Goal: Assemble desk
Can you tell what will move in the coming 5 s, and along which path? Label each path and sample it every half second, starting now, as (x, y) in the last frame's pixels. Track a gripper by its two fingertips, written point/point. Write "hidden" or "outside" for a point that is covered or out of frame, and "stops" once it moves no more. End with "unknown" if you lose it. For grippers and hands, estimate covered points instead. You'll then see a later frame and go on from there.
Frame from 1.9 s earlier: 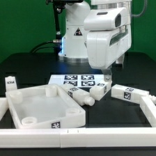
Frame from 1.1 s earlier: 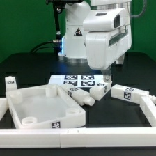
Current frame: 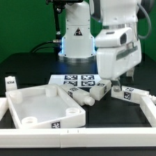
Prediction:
white tagged desk leg: (133, 94) (133, 94) (136, 85) (138, 79) (136, 79) (134, 80) (132, 81) (131, 83) (130, 84) stops
gripper: (121, 93)/(130, 86) (122, 99)/(131, 92) (125, 96)/(129, 93) (130, 80)/(136, 78) (122, 82)/(129, 80) (126, 79)/(134, 78) (127, 81)/(136, 79) (122, 83)/(136, 81) (110, 73)/(131, 70) (107, 73)/(129, 71) (95, 86)/(116, 85)

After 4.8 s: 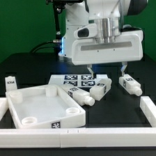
white tagged desk leg: (101, 89) (100, 89) (103, 84) (108, 80) (107, 83) (105, 85) stops
gripper: (97, 79)/(119, 78) (93, 89)/(113, 88) (97, 86)/(106, 85) (104, 79)/(113, 79) (100, 84)/(109, 84) (94, 79)/(115, 77) (89, 77)/(110, 75) (76, 84)/(97, 80) (78, 89)/(98, 84) (75, 95)/(96, 90) (74, 98)/(95, 93)

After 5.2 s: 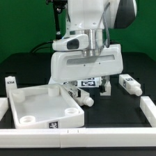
white tagged desk leg: (77, 95) (78, 95) (78, 92) (77, 87) (75, 81) (75, 80) (74, 83) stops
white desk top with sockets: (45, 107) (45, 107) (45, 107) (45, 107) (45, 107) (45, 107) (44, 107) (44, 107) (46, 107) (48, 107) (45, 107)
gripper: (79, 97)/(100, 93) (78, 100)/(98, 95) (81, 99)/(94, 96) (80, 84)/(90, 83) (75, 82)/(85, 81) (71, 89)/(80, 88) (67, 89)/(83, 87) (53, 83)/(77, 79) (69, 98)/(91, 93) (59, 102)/(80, 96) (62, 101)/(73, 98)

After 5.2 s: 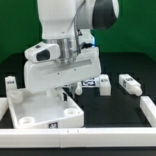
white desk top with sockets: (43, 107) (53, 106) (65, 106) (79, 107) (90, 109) (93, 111) (102, 115) (103, 115) (105, 115) stops
gripper: (64, 101)/(70, 99) (78, 97)/(79, 96) (82, 96)/(83, 96) (89, 95)/(90, 94) (95, 95)/(95, 94) (94, 97)/(95, 95) (95, 102)/(95, 101) (96, 102)/(96, 101) (97, 102)/(97, 101) (96, 102)/(97, 92) (104, 87)/(115, 77)

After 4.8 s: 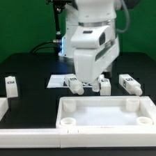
white tagged desk leg: (130, 84) (130, 84) (130, 84) (130, 84) (131, 83) (132, 81) (133, 78) (135, 77) (134, 79) (132, 81) (132, 83)
gripper: (100, 88)/(109, 78) (103, 85)/(119, 77) (122, 76)/(143, 72) (127, 83)/(148, 79) (127, 88)/(145, 85) (131, 87)/(140, 85) (133, 79)/(141, 77) (141, 80)/(145, 77) (142, 80)/(141, 77) (140, 83)/(134, 80) (142, 83)/(133, 81)

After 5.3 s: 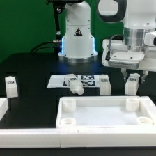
gripper: (140, 83)/(131, 82) (138, 83)/(129, 82) (142, 82)/(123, 79) (147, 78)/(133, 72) (144, 78)/(136, 72) (135, 78)/(144, 73) (133, 78)/(147, 73) (126, 77)/(148, 76) (124, 77)/(147, 77) (122, 78)/(145, 79) (123, 84)/(145, 81)

